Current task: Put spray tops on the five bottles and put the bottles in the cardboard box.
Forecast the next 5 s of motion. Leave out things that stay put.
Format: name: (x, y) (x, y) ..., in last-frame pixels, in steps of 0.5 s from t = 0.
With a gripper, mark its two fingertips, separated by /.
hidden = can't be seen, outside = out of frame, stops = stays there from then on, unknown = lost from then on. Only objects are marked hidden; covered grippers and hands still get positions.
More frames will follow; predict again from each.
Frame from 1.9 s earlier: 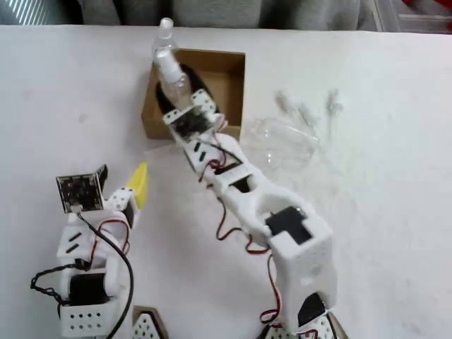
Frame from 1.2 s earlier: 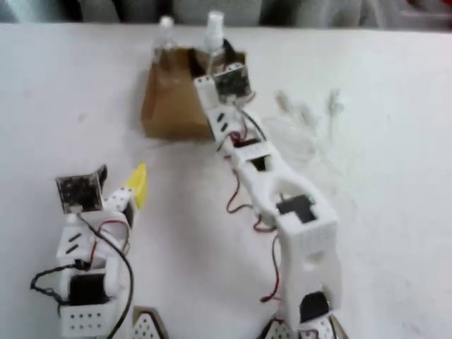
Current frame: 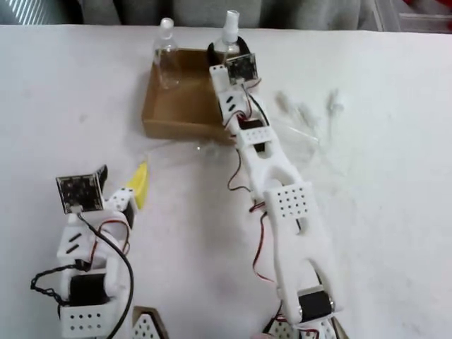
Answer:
clear bottle with spray top: (227, 50) (225, 53) (224, 54) (225, 53) (226, 53) (229, 53) (231, 55) stops
right gripper: (211, 43)/(239, 36) (210, 46)/(236, 37) (209, 46)/(234, 37) (210, 47)/(236, 37) (210, 47)/(237, 37) (212, 46)/(243, 37) (214, 49)/(244, 42) (215, 53)/(244, 47) stops

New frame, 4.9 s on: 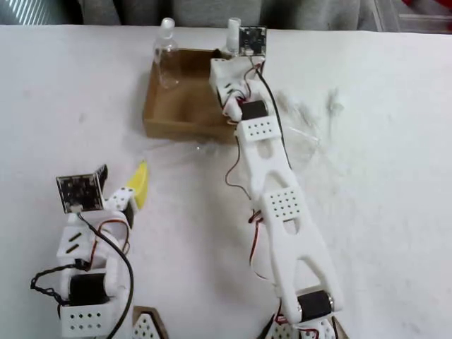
left gripper: (105, 165)/(145, 161) (105, 165)/(145, 161) (105, 165)/(145, 162) (105, 165)/(145, 163) (105, 165)/(145, 163) (97, 163)/(139, 161) (87, 160)/(131, 159) (102, 154)/(142, 155) (123, 146)/(158, 151) (145, 138)/(174, 147) (157, 145)/(184, 154)
right gripper: (215, 49)/(247, 47) (216, 50)/(248, 47) (217, 51)/(250, 47) (227, 53)/(261, 50) (278, 59)/(313, 58) (324, 112)/(355, 115) (368, 176)/(392, 184) (385, 202)/(407, 212) (395, 218)/(416, 230) (405, 234)/(426, 247) (405, 234)/(425, 247)

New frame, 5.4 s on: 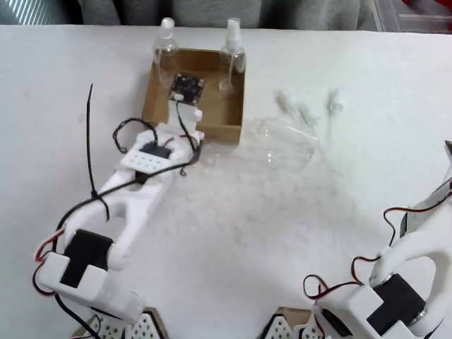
clear uncapped bottle: (176, 155) hidden (174, 162) (177, 158) (178, 157) (178, 157) (178, 157) (178, 158) (177, 164) (176, 168) (176, 169)
left gripper: (166, 150)/(192, 160) (168, 160)/(194, 172) (152, 162)/(182, 177) (159, 143)/(182, 164) (166, 134)/(186, 154) (172, 130)/(189, 146) (174, 135)/(192, 154) (177, 141)/(194, 164) (179, 150)/(196, 178) (177, 160)/(195, 190) (175, 156)/(193, 187)
right gripper: (404, 234)/(424, 247) (403, 234)/(424, 247) (388, 240)/(408, 252) (389, 243)/(409, 254) (387, 244)/(408, 255) (386, 244)/(406, 255) (383, 243)/(404, 254) stops

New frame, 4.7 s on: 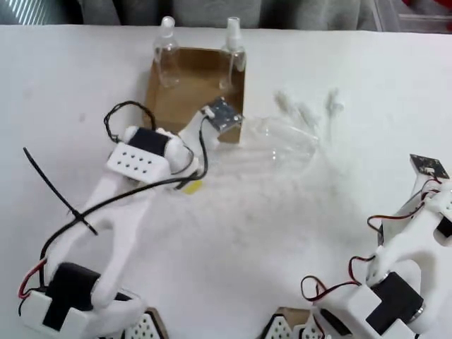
clear uncapped bottle: (176, 169) (176, 169) (176, 169) (175, 174) (174, 176) (172, 183) (173, 191) (174, 199) (176, 212) (171, 216) (160, 216)
left gripper: (174, 164)/(192, 194) (175, 151)/(194, 183) (177, 144)/(202, 179) (185, 157)/(206, 203) (186, 158)/(202, 211) (180, 172)/(200, 218) (187, 182)/(208, 222) (194, 189)/(213, 227) (193, 196)/(214, 224) (180, 195)/(205, 210) (162, 198)/(188, 208)
right gripper: (381, 242)/(401, 254) (381, 242)/(401, 254) (381, 242)/(401, 254) (380, 242)/(400, 254) (380, 242)/(400, 254) (378, 244)/(398, 256) (377, 244)/(398, 256) (377, 244)/(398, 256) (375, 246)/(396, 258) (374, 247)/(394, 258) (371, 247)/(392, 258)

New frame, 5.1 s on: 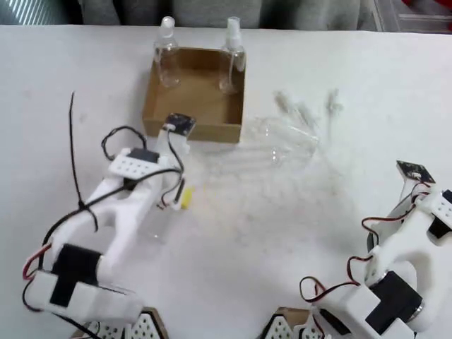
clear uncapped bottle: (158, 216) (151, 221) (152, 221) (152, 221) (152, 221) (152, 221) (153, 220) (152, 219) (150, 218) (149, 219) (147, 221)
left gripper: (159, 198)/(185, 208) (145, 201)/(196, 218) (144, 191)/(203, 210) (143, 189)/(194, 210) (145, 191)/(194, 211) (149, 194)/(190, 211) (152, 195)/(184, 208) (152, 195)/(179, 205) (150, 194)/(177, 203) (149, 195)/(175, 205) (147, 198)/(173, 208)
right gripper: (371, 246)/(391, 258) (369, 246)/(389, 257) (369, 246)/(389, 257) (369, 246)/(389, 257) (369, 246)/(389, 257) (375, 240)/(396, 251) (387, 229)/(408, 240) (384, 200)/(407, 209) (358, 147)/(383, 152) (337, 116)/(363, 120) (328, 109)/(354, 113)

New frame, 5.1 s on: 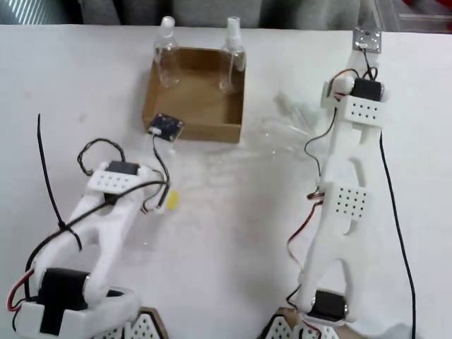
right gripper: (326, 108)/(352, 112) (319, 112)/(343, 114) (333, 122)/(351, 125) (351, 133)/(364, 137) (361, 161)/(373, 165) (362, 195)/(374, 200) (366, 220)/(378, 225) (367, 227)/(379, 232) (367, 227)/(379, 232) (357, 236)/(369, 241) (357, 236)/(369, 241)

